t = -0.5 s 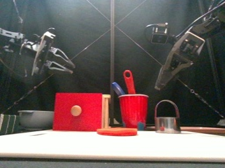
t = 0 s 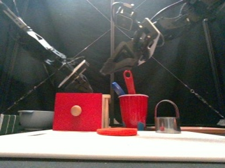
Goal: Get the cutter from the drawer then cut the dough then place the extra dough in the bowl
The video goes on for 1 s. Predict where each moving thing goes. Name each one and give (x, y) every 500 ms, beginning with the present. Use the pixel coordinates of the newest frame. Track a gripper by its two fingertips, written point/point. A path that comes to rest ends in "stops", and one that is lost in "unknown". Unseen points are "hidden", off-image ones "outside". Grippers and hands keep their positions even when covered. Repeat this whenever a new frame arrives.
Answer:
left gripper: (94, 96)/(90, 98) (92, 105)/(88, 107) (92, 105)/(88, 107)
right gripper: (104, 75)/(101, 72) (68, 96)/(65, 94) (73, 101)/(71, 99)

